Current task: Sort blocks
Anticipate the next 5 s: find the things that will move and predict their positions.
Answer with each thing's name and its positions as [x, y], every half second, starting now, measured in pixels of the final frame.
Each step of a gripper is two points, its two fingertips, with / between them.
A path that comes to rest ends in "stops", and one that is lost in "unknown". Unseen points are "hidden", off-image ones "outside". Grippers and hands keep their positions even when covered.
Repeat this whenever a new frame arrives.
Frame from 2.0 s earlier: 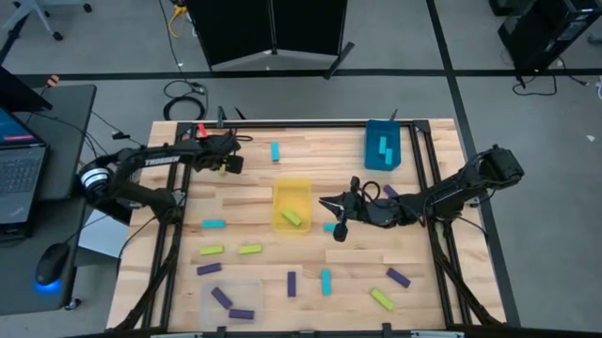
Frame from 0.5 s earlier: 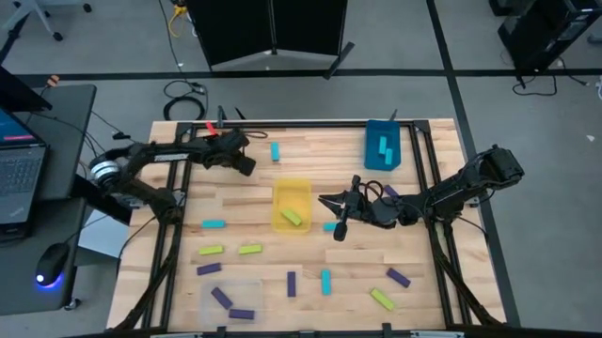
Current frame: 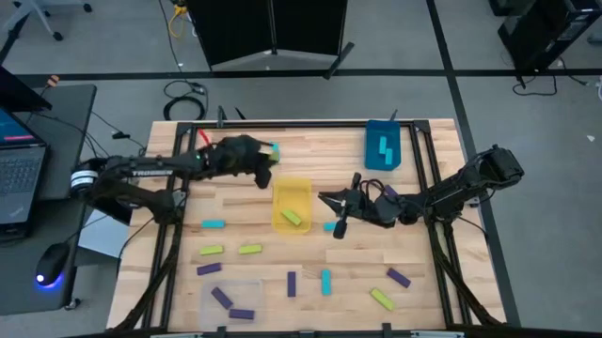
lime green block: [267, 153] [290, 185] [296, 200] stops
turquoise block: [334, 227] [334, 227] [334, 227] [334, 227] [334, 227] [334, 227] [336, 224] [351, 199] [375, 161] [379, 148] [376, 150]
robot's left gripper: [274, 158]/[277, 162] [291, 184]/[294, 191] [290, 182]/[295, 195] [264, 163]/[270, 176] [245, 160]/[252, 171] [244, 166]/[251, 177] stops
robot's right gripper: [318, 195]/[319, 193] [319, 194]/[320, 192] [318, 197]/[319, 194] [327, 208]/[329, 204] [336, 229]/[338, 218] [332, 235]/[335, 222] [334, 232]/[335, 226] [340, 209]/[342, 202] [370, 155]/[376, 151] [372, 140]/[387, 135] [344, 151]/[356, 141]

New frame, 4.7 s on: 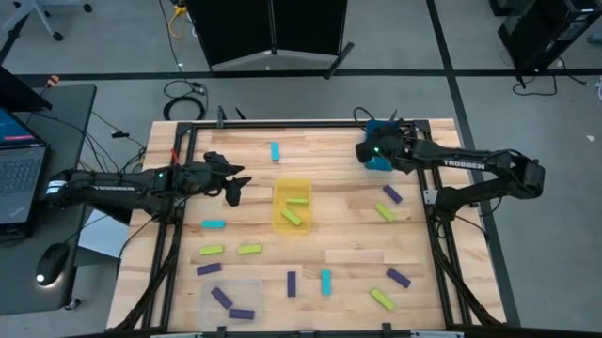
turquoise block: [214, 223] [214, 223] [214, 223] hidden hidden hidden hidden hidden [312, 163] [351, 151] [375, 144]
robot's left gripper: [245, 168]/[252, 178] [246, 176]/[252, 186] [236, 201]/[240, 210] [218, 215]/[223, 227] [212, 218]/[216, 230] [215, 222]/[218, 230] [219, 219]/[222, 224] [259, 195]/[261, 201] [306, 168]/[309, 173] [354, 152]/[357, 156] [381, 134]/[384, 138]
robot's right gripper: [368, 138]/[384, 133] [329, 177]/[335, 163] [324, 211]/[326, 195] [322, 212]/[324, 196] [322, 212]/[324, 196] [322, 212]/[324, 196] [322, 211]/[323, 196] [329, 189]/[335, 171] [361, 181]/[369, 162] [366, 185]/[374, 166] [368, 186]/[375, 167]

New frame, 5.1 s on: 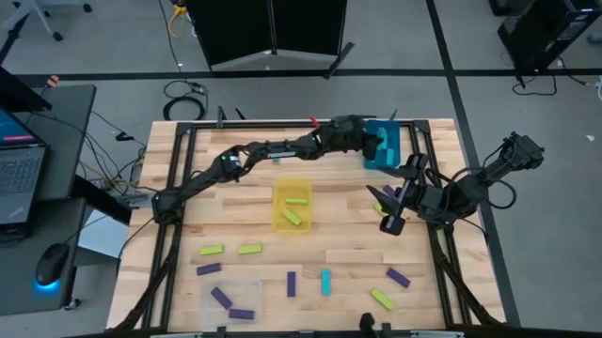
robot's left gripper: [379, 136]/[382, 138] [375, 138]/[383, 143] [370, 138]/[376, 144] [362, 130]/[362, 131] [318, 135]/[318, 135] [275, 153]/[275, 154] [257, 162]/[258, 163] [249, 166]/[249, 167] stops
robot's right gripper: [368, 187]/[376, 168] [368, 187]/[375, 168] [368, 184]/[375, 166] [369, 173]/[379, 157] [374, 164]/[388, 152] [345, 195]/[350, 185] [339, 202]/[344, 193] [382, 199]/[390, 191] [389, 199]/[398, 192] stops

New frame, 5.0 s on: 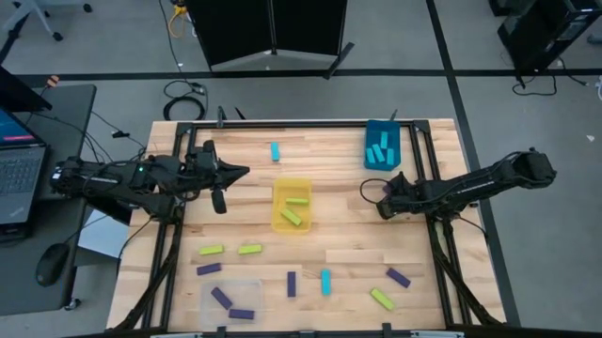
purple block: [392, 193] [391, 193] [374, 190] [332, 202] [274, 241] [243, 281] [243, 290] stops
robot's left gripper: [249, 169]/[250, 169] [249, 169]/[250, 169] [249, 169]/[250, 169] [249, 168]/[250, 169] [243, 174]/[243, 175] [224, 181]/[224, 182] [223, 182]/[223, 183] [235, 184]/[235, 184] [238, 186]/[238, 187] [239, 195]/[239, 196] [248, 225]/[250, 233]
robot's right gripper: [390, 198]/[397, 194] [391, 198]/[396, 195] [375, 193]/[380, 190] [331, 204]/[334, 199] [274, 250]/[274, 242] [242, 287]/[240, 280] [243, 314]/[240, 303] [239, 291]/[236, 278] [236, 260]/[236, 260] [279, 214]/[279, 214] [318, 191]/[318, 191]

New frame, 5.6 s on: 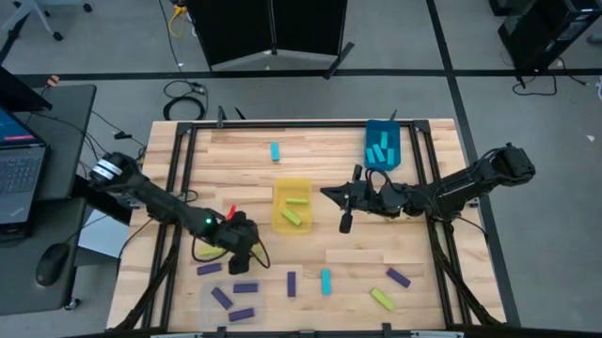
lime green block: [250, 249] [250, 249] [250, 243] [271, 214] [288, 199] [291, 200] stops
lime green block: [385, 212] [385, 212] [385, 212] [385, 212] hidden hidden hidden hidden [385, 212] [382, 212] [364, 208]
robot's left gripper: [252, 239]/[253, 257] [251, 240]/[253, 255] [251, 239]/[252, 245] [266, 211]/[268, 218] [291, 195]/[293, 201] [290, 190]/[295, 204] [272, 170]/[278, 184] [256, 169]/[263, 183] [254, 169]/[261, 183] stops
robot's right gripper: [321, 190]/[321, 190] [321, 192]/[321, 192] [321, 191]/[321, 191] [321, 191]/[321, 191] [322, 194]/[322, 193] [326, 194]/[326, 194] [346, 199]/[346, 199] [371, 211]/[377, 206] [377, 215]/[388, 206] [380, 213]/[385, 209] [354, 211]/[358, 207]

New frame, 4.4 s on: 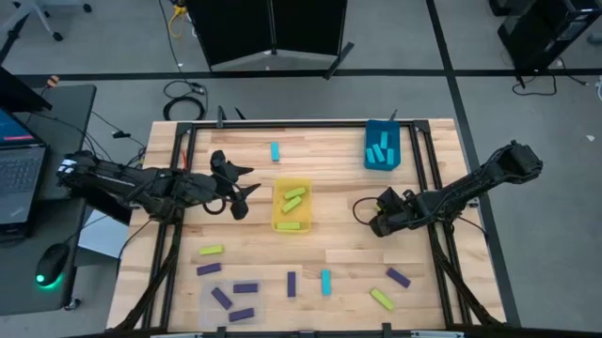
lime green block: [292, 204] [292, 204] [292, 204] [292, 208] [291, 213] [289, 219] stops
lime green block: [385, 212] [372, 210] [334, 199] [311, 201] [292, 203] stops
lime green block: [212, 250] [212, 250] [212, 250] [212, 250] [212, 250] [212, 250] [212, 250] [212, 250] [212, 250] [219, 246] [247, 229]
robot's left gripper: [254, 169]/[261, 184] [253, 169]/[260, 183] [246, 169]/[253, 183] [245, 172]/[253, 185] [245, 173]/[253, 185] [237, 194]/[242, 204] [224, 233]/[225, 247] [211, 239]/[213, 258] [211, 238]/[213, 256] [212, 242]/[213, 249] [214, 235]/[215, 241]
robot's right gripper: [380, 213]/[386, 208] [364, 210]/[368, 206] [329, 202]/[331, 196] [290, 203]/[293, 196] [284, 207]/[292, 191] [309, 184]/[315, 172] [333, 184]/[336, 178] stops

